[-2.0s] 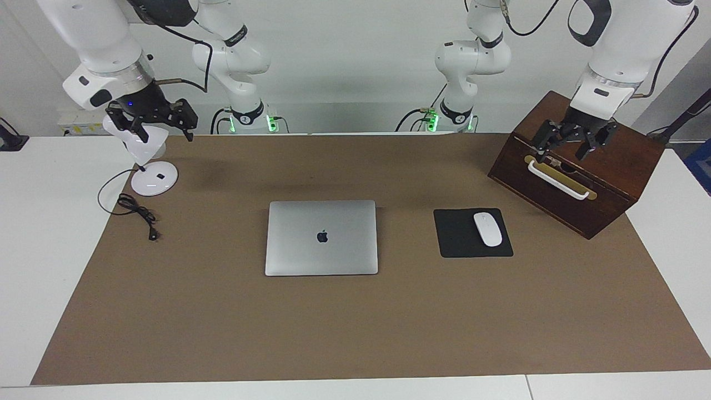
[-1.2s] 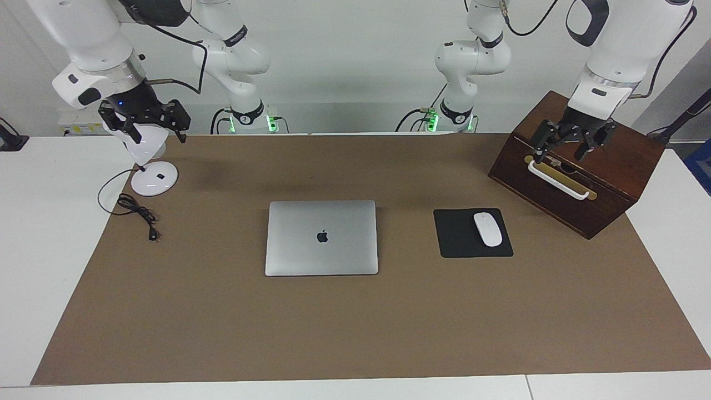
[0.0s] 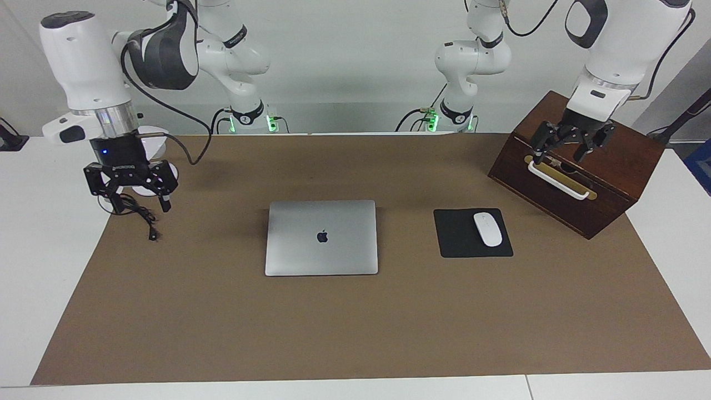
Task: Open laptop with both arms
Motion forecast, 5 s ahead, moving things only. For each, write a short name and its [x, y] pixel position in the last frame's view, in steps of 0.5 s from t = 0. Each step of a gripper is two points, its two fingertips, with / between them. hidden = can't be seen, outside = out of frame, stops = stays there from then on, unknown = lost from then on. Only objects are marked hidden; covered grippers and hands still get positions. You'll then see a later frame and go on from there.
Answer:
robot's left gripper: [539, 162]/[576, 159] [538, 162]/[575, 160] [548, 168]/[560, 167] [530, 179]/[531, 179] [485, 184]/[485, 184] [460, 181]/[461, 181] [440, 183]/[441, 183] [415, 195]/[415, 195] [397, 198]/[397, 198] [386, 201]/[386, 201] [372, 204]/[372, 204]
robot's right gripper: [122, 212]/[166, 210] [172, 230]/[200, 226] [244, 225]/[261, 224] [281, 202]/[294, 206] [282, 185]/[293, 191] [281, 187]/[292, 195] [281, 195]/[294, 203] [283, 200]/[295, 208] stops

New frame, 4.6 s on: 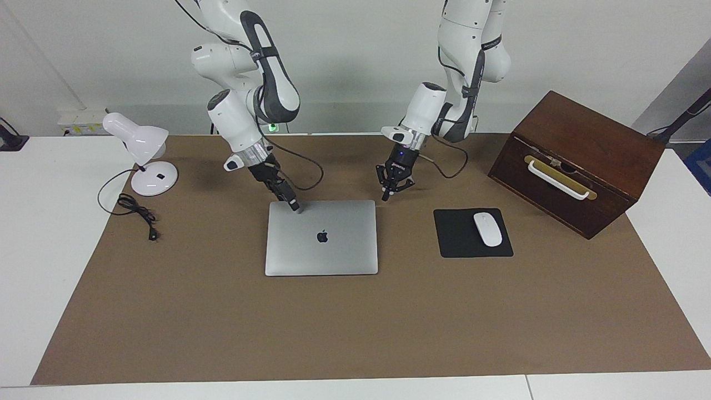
robot's left gripper: [384, 201]/[384, 201] [371, 205]/[372, 205] [368, 210]/[369, 210] stops
robot's right gripper: [284, 201]/[296, 209] [283, 202]/[295, 210] [283, 203]/[296, 211] [283, 206]/[296, 213] [284, 207]/[297, 215] [287, 216]/[299, 222] [293, 226]/[305, 229] [292, 240]/[305, 243] [293, 252]/[306, 256] [299, 259]/[312, 263] [331, 222]/[345, 218]

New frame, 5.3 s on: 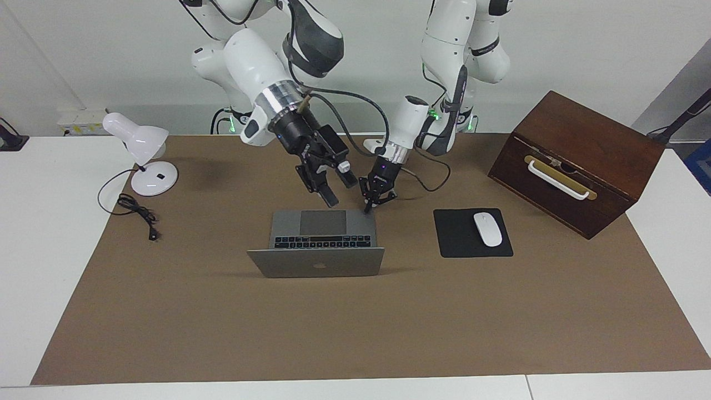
robot's left gripper: [367, 213]/[367, 213] [369, 215]/[369, 215] [374, 207]/[375, 208] [390, 202]/[391, 203] [421, 192]/[422, 192] [458, 177]/[459, 177] [498, 164]/[512, 166] [524, 158]/[561, 159] [544, 146]/[581, 145] [539, 151]/[577, 150] [534, 155]/[571, 154]
robot's right gripper: [333, 205]/[351, 186] [207, 208]/[236, 176] [142, 200]/[186, 182] [145, 118]/[191, 115] [174, 143]/[212, 143] [171, 146]/[209, 147] [154, 146]/[196, 147] [149, 142]/[191, 143] [141, 146]/[184, 146] [139, 141]/[184, 140] [145, 123]/[188, 123]

